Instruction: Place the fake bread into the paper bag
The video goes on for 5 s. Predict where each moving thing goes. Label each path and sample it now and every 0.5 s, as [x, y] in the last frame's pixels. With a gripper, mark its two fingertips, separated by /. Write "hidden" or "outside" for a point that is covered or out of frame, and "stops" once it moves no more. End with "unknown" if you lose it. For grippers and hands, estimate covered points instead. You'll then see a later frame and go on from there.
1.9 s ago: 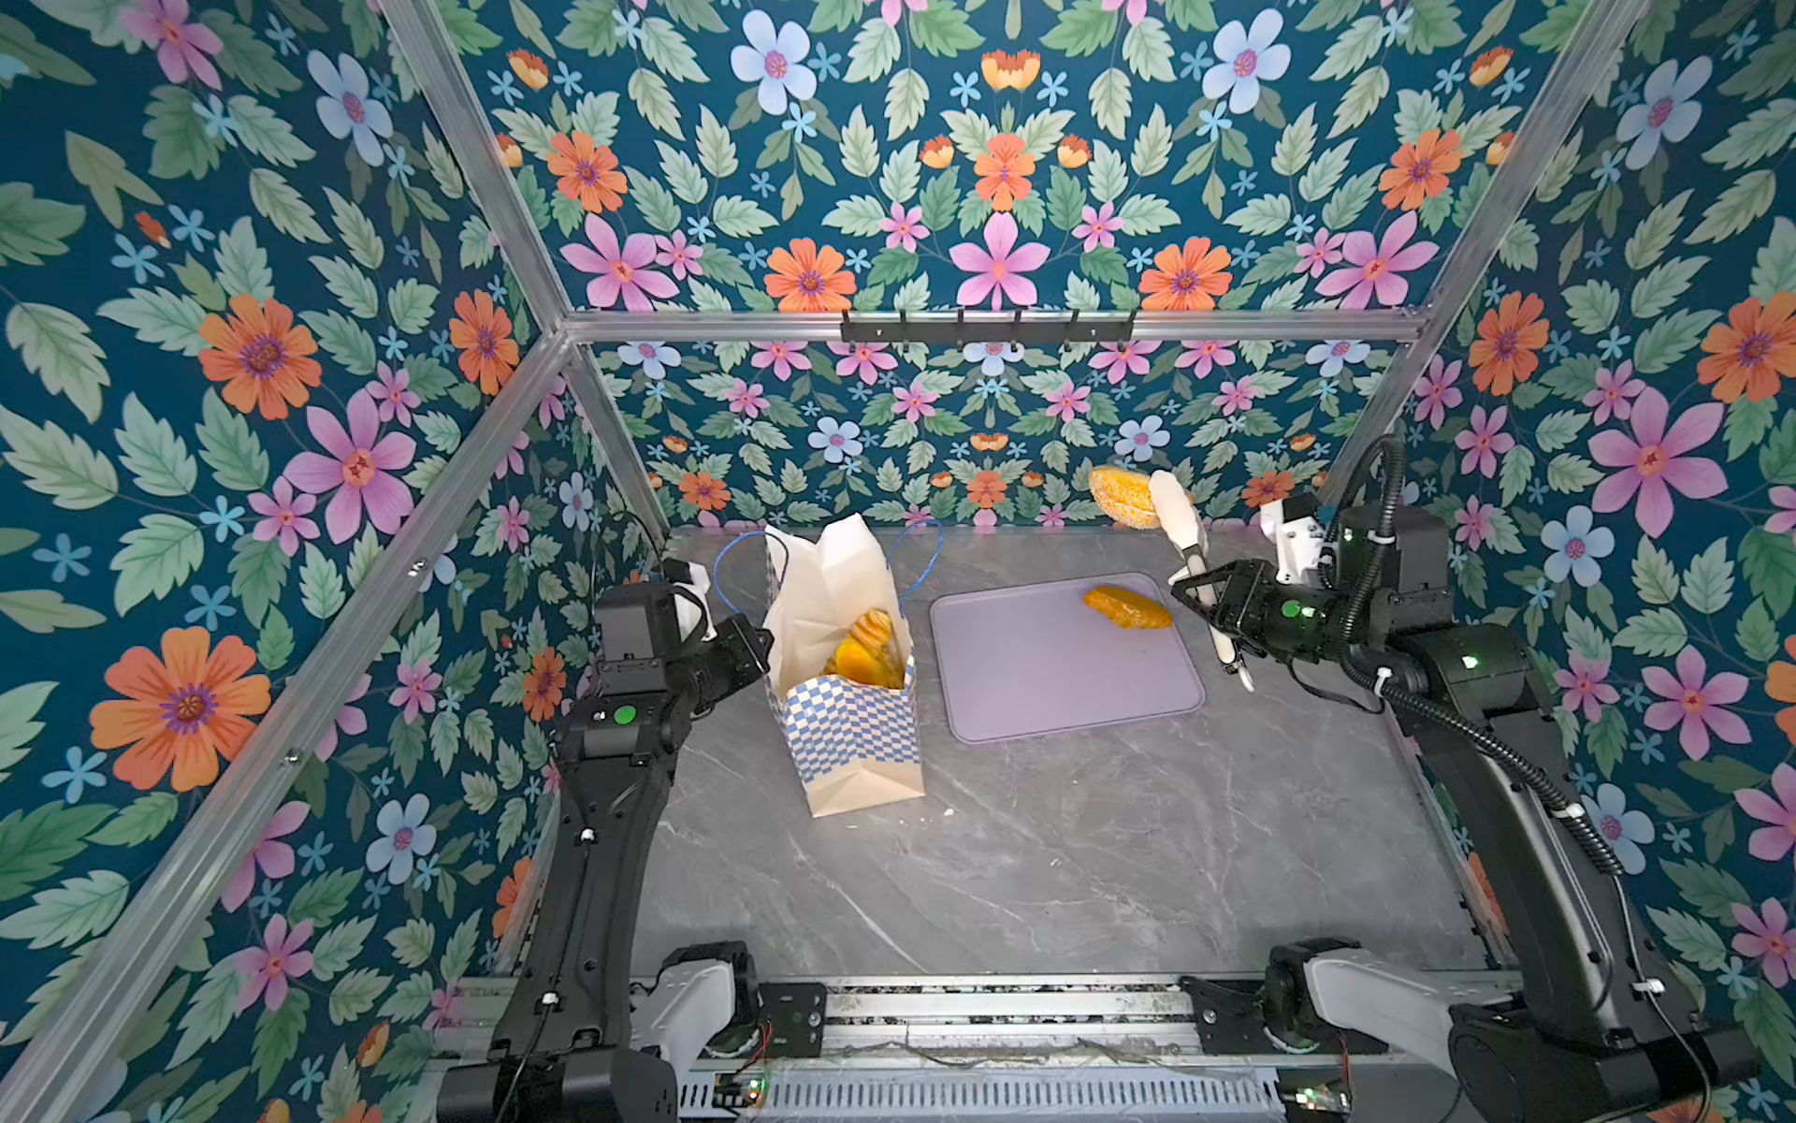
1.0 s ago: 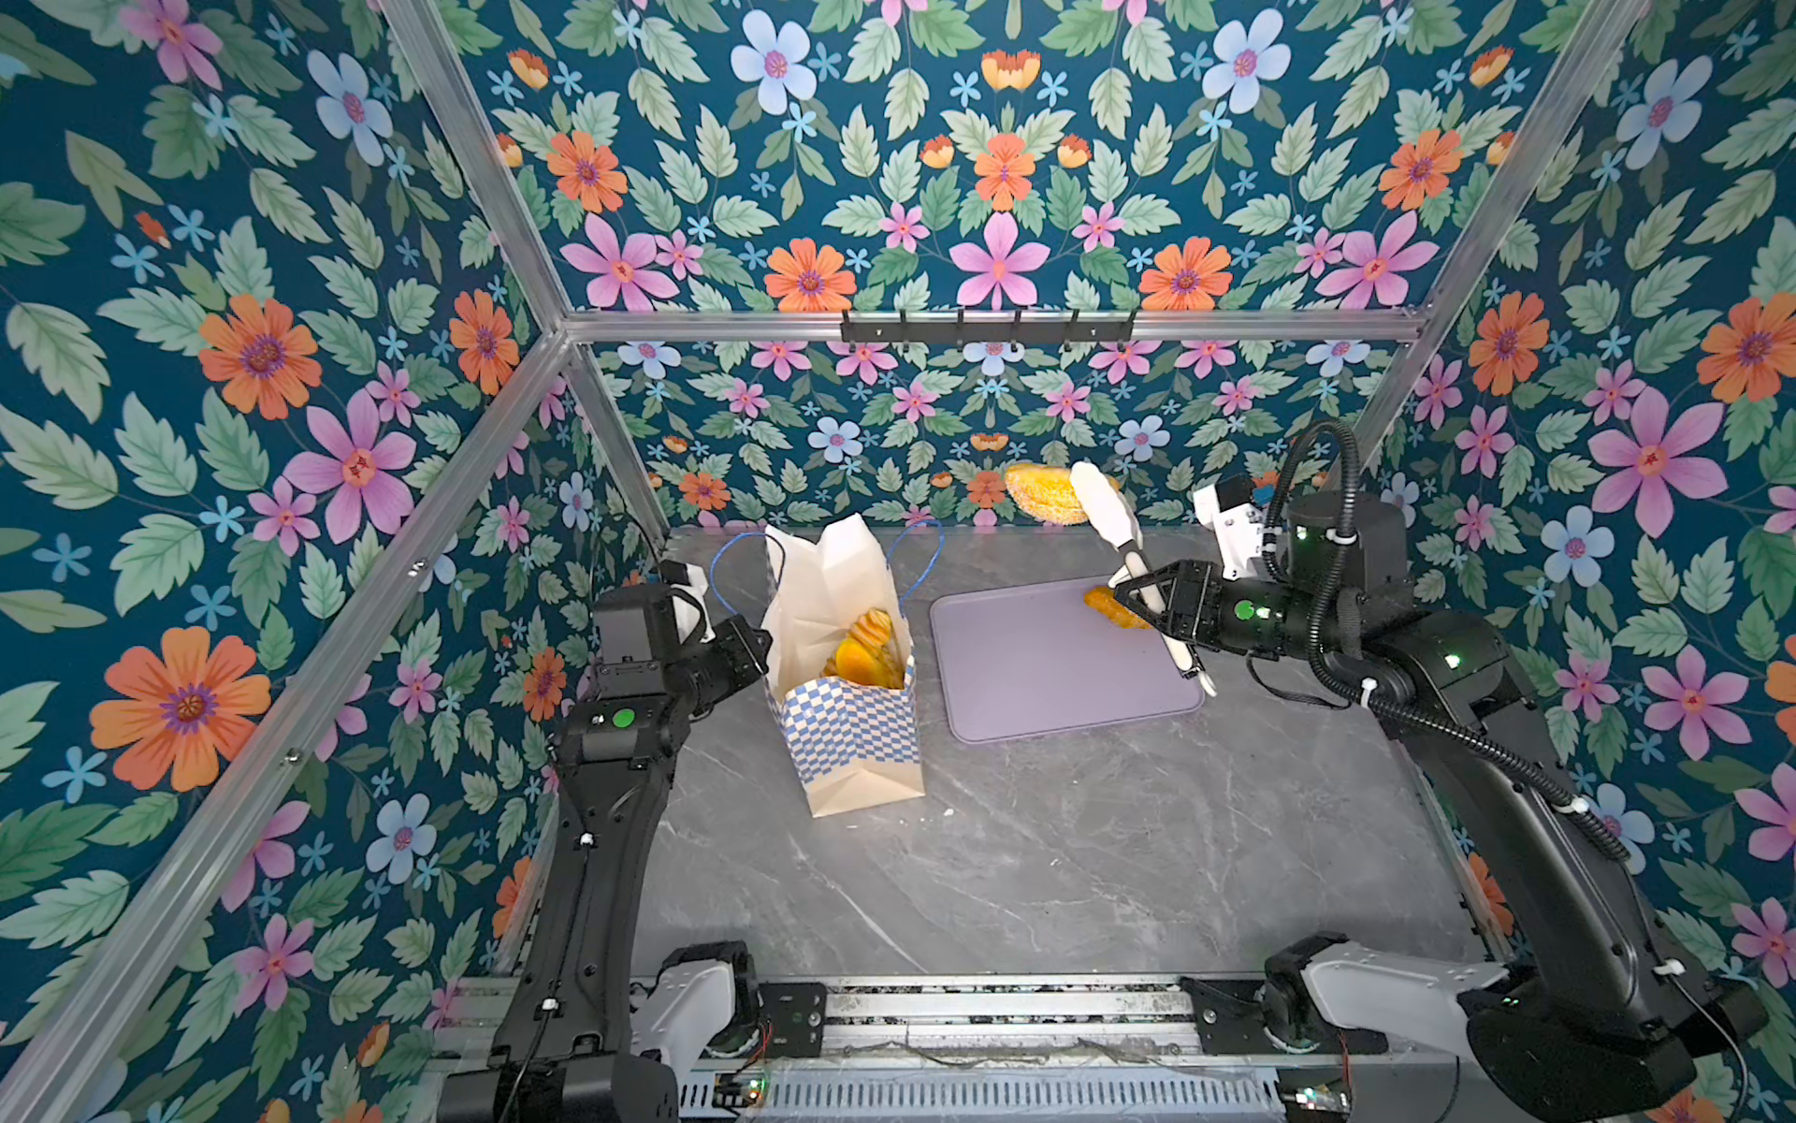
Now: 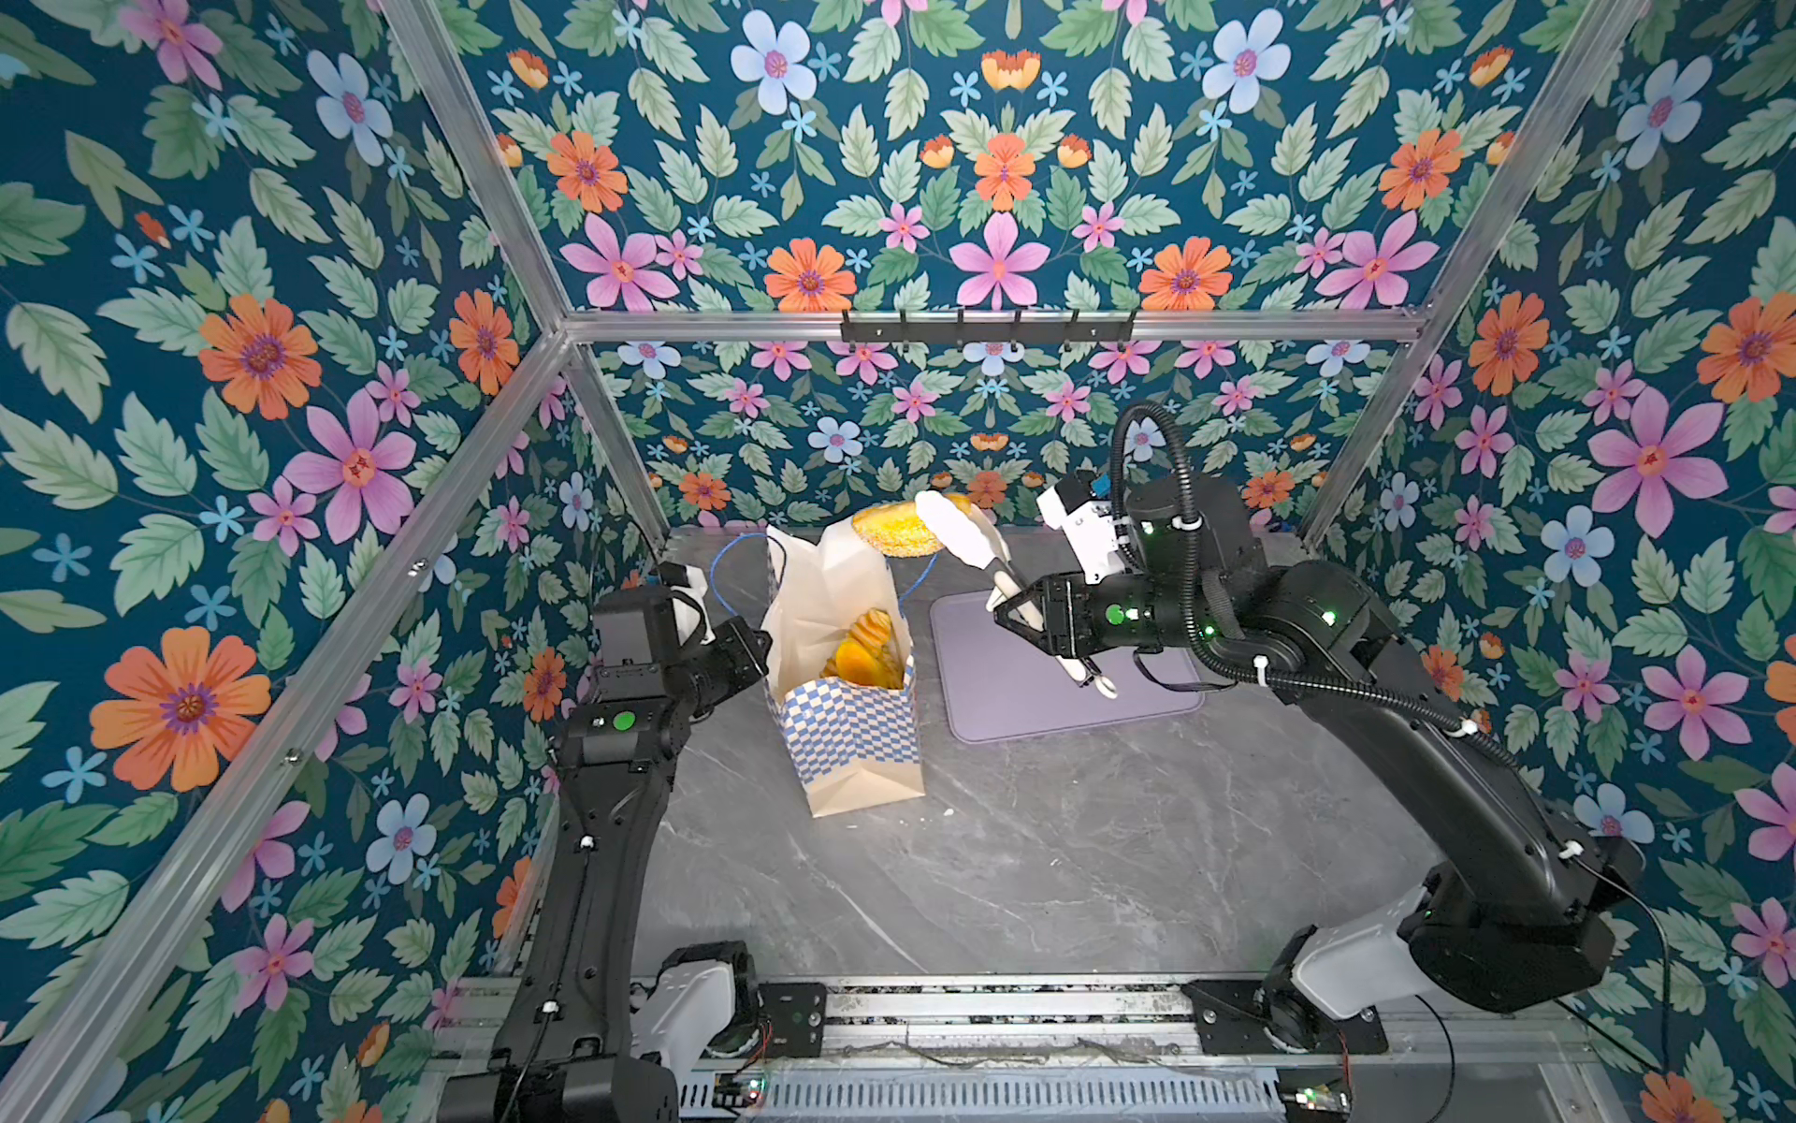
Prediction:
yellow oval bread: [906, 528] [864, 554] [837, 577] [832, 595] [828, 616] [850, 641] [862, 651] hidden hidden hidden hidden
white tongs: [1007, 584] [960, 600] [928, 613] [920, 623] [911, 635] [907, 637] [906, 636] [912, 625] [950, 599] [1053, 568] [1138, 584]
right gripper: [993, 612]/[1016, 595] [948, 624]/[968, 607] [918, 636]/[937, 618] [911, 648]/[931, 626] [903, 660]/[925, 638] [897, 659]/[929, 634] [895, 655]/[932, 630] [901, 647]/[936, 622] [937, 626]/[973, 602] [1034, 591]/[1079, 578] [1112, 600]/[1156, 588]

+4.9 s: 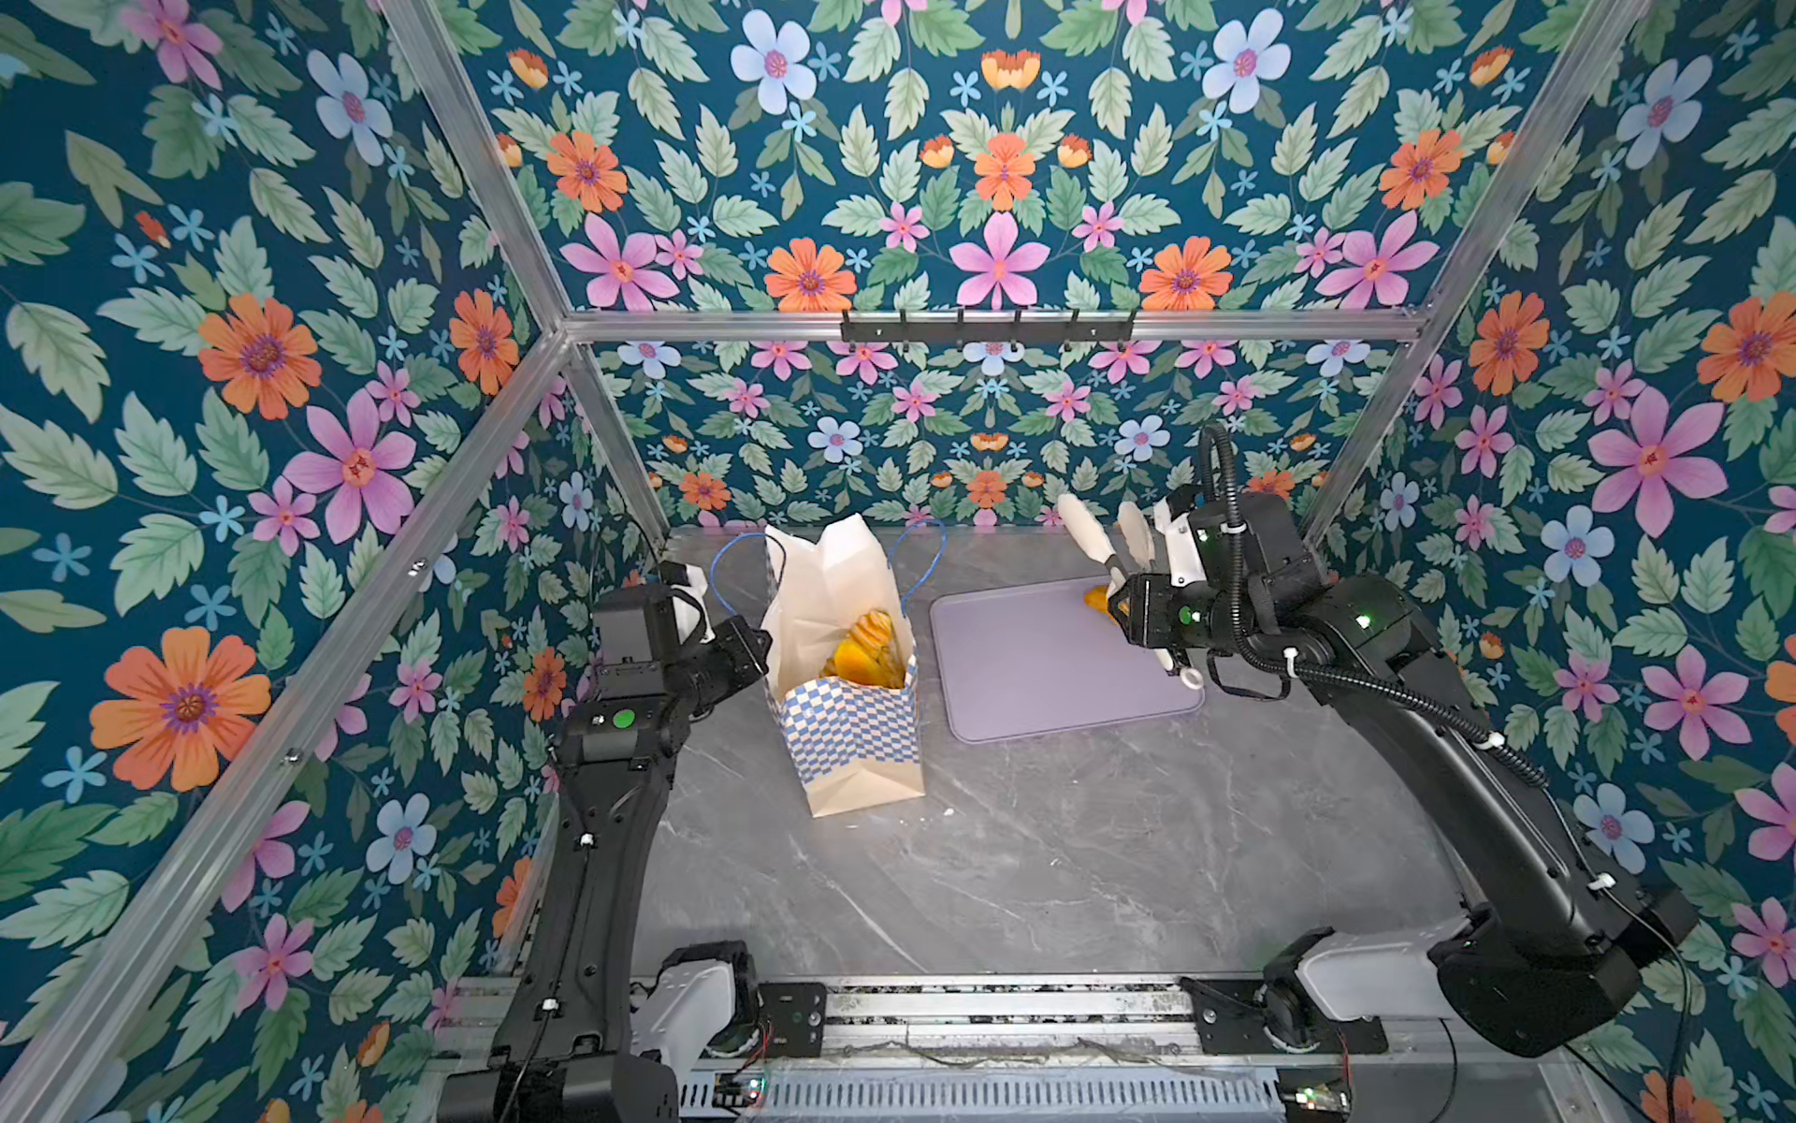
orange flat bread: [1128, 606] [1128, 606] [1128, 606] [1128, 606] [1128, 606] [1128, 606] [1128, 606] [1128, 608] [1131, 600] [1139, 583] [1154, 564]
white tongs: [1134, 581] [1156, 595] [1173, 617] [1184, 637] [1177, 641] [1172, 642] [1169, 639] [1167, 637] [1174, 631] [1186, 620] [1206, 606]
right gripper: [1108, 598]/[1153, 587] [1125, 609]/[1165, 595] [1144, 629]/[1180, 615] [1156, 646]/[1190, 634] [1151, 647]/[1185, 636] [1145, 646]/[1179, 636] [1142, 642]/[1175, 634] [1144, 642]/[1173, 634] [1150, 637]/[1178, 630] [1160, 626]/[1188, 620] [1176, 615]/[1206, 607]

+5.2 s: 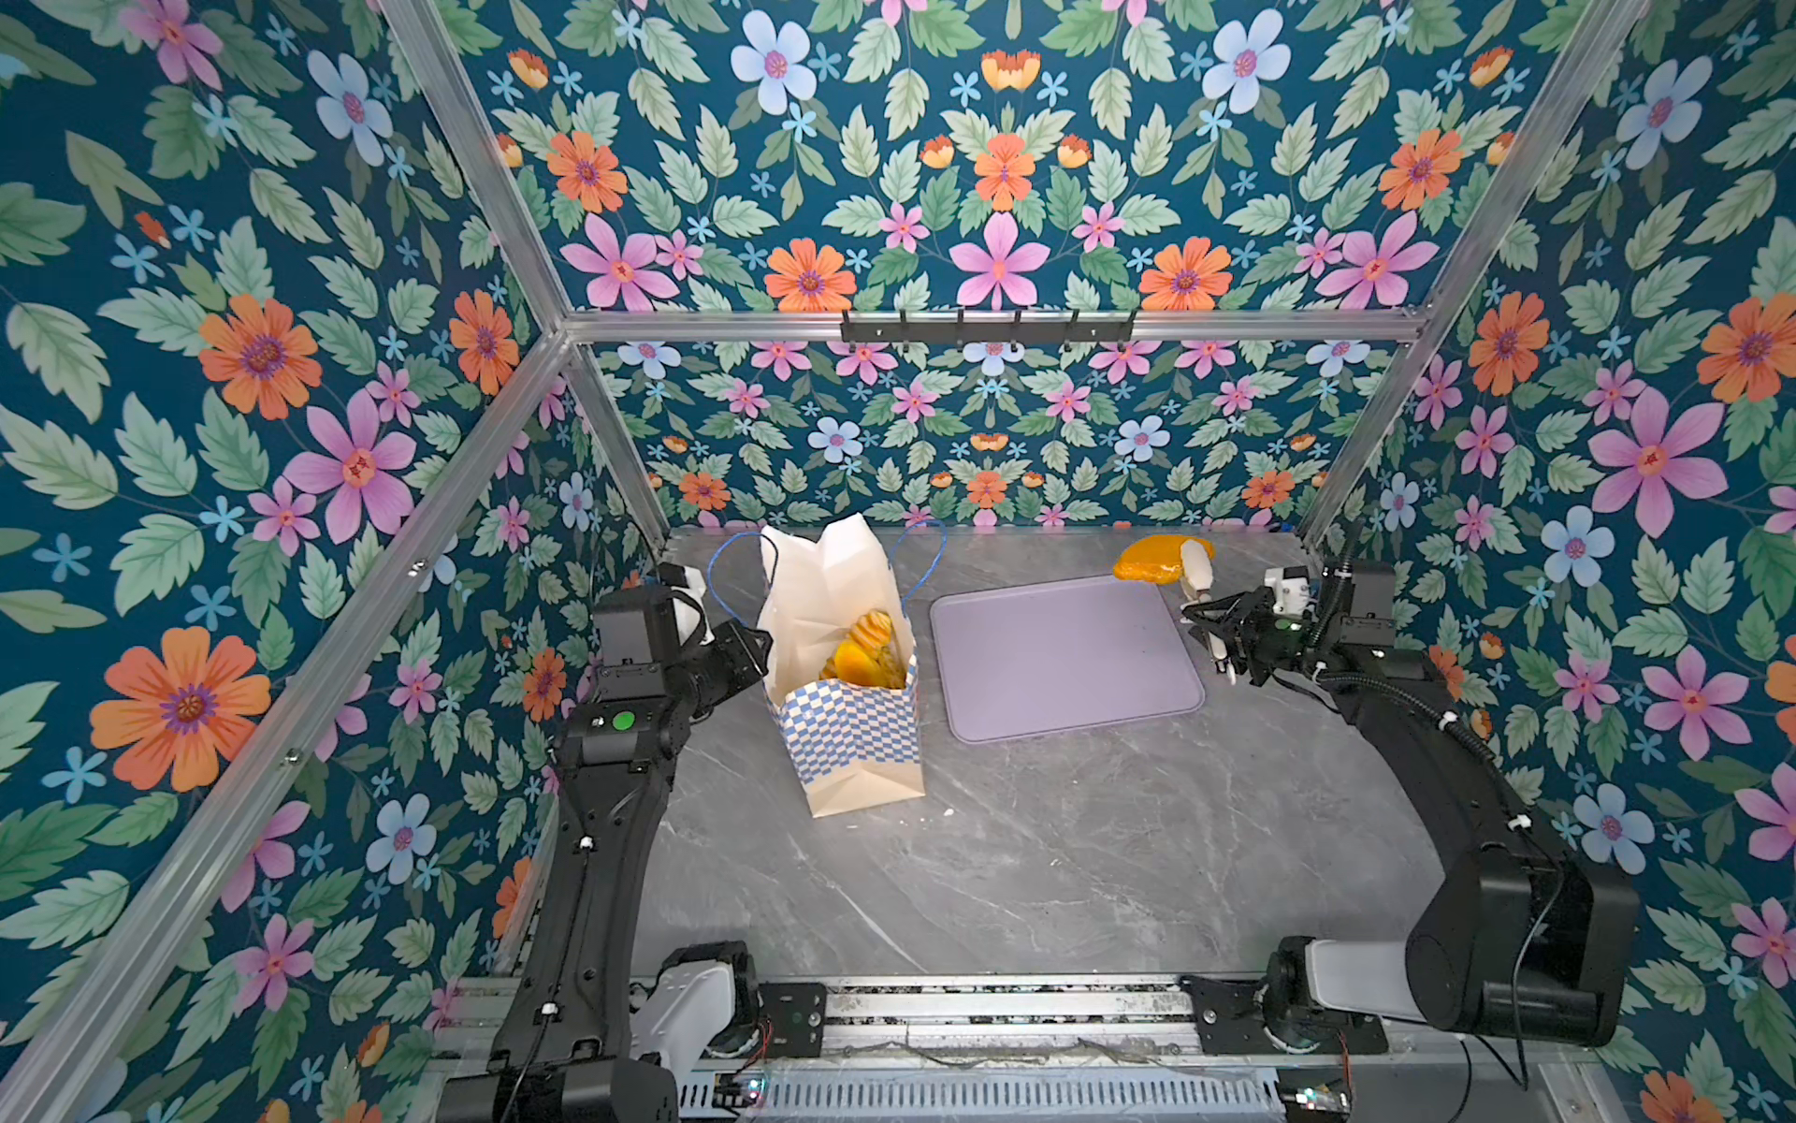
orange flat bread: [1159, 559] [1165, 531] [1151, 503] [1086, 489] [980, 496] [875, 551] [831, 608] [800, 657] stops
white tongs: [1212, 601] [1218, 584] [1207, 567] [1154, 559] [1069, 563] [971, 594] [916, 629] [915, 634] [926, 623] [1010, 592] [1112, 590]
left gripper: [769, 634]/[772, 643] [766, 632]/[769, 643] [766, 632]/[769, 643] [766, 632]/[769, 643] [766, 632]/[769, 643] [766, 632]/[769, 643] [766, 632]/[769, 643] [763, 632]/[766, 643] [777, 606]/[780, 643] [740, 571]/[756, 619] [700, 566]/[723, 612]
right gripper: [1181, 612]/[1212, 604] [1187, 592]/[1215, 587] [1179, 578]/[1207, 570] [1126, 576]/[1154, 565] [1045, 586]/[1073, 574] [958, 621]/[983, 604] [907, 655]/[930, 633] [901, 660]/[934, 634] [915, 654]/[948, 623] [992, 625]/[1035, 601] [1089, 620]/[1134, 603]

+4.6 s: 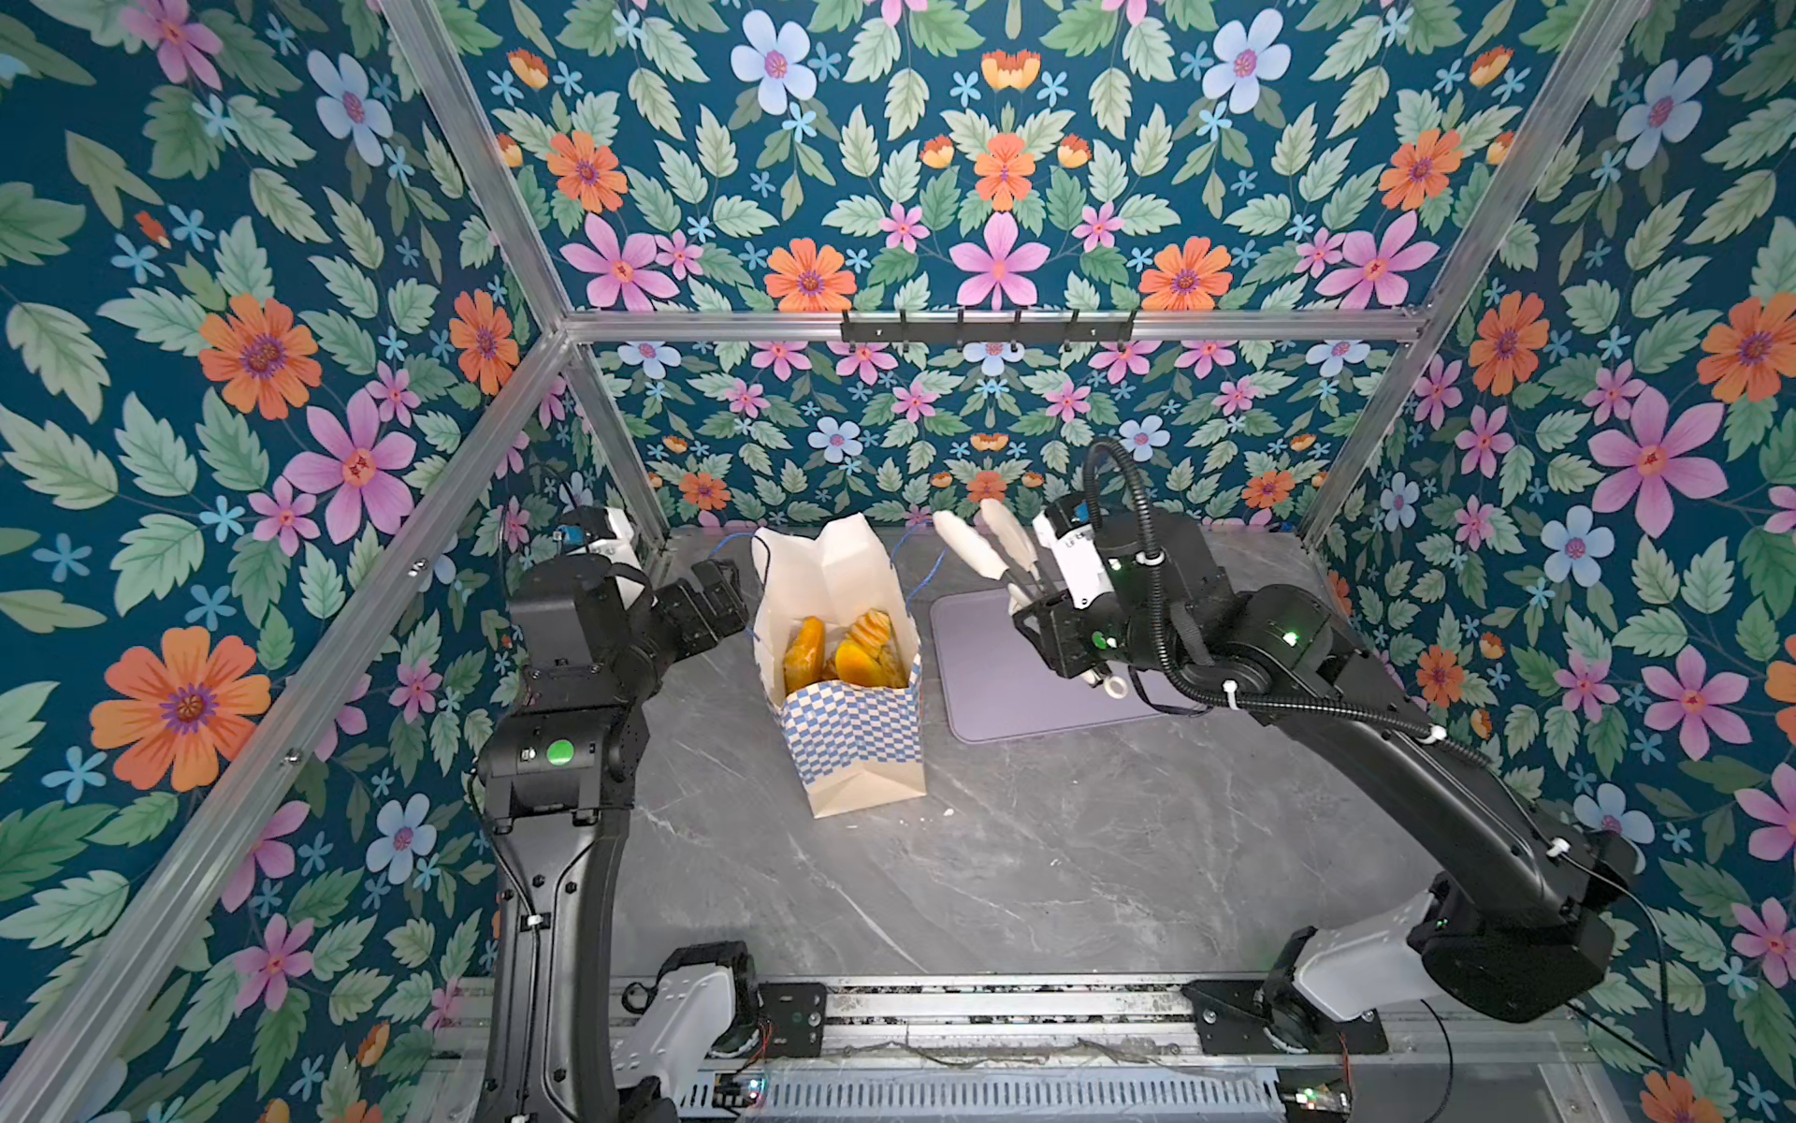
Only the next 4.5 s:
white tongs: [1033, 584] [1141, 592] [1250, 599] [1256, 628] [1240, 665] [1229, 685] stops
left gripper: [730, 561]/[749, 612] [689, 568]/[714, 612] [648, 574]/[678, 612] [656, 607]/[689, 646] [659, 629]/[699, 668] [665, 646]/[704, 682] [676, 665]/[716, 699] [690, 688]/[744, 713] [685, 713]/[769, 719] [685, 691]/[769, 702]
right gripper: [1013, 618]/[1058, 595] [1116, 620]/[1161, 605] [1220, 623]/[1265, 616] [1231, 643]/[1272, 638] [1226, 677]/[1257, 674] [1218, 688]/[1254, 679] [1229, 677]/[1263, 660] [1223, 701]/[1269, 686] [1187, 716]/[1246, 713] [1195, 685]/[1252, 688]

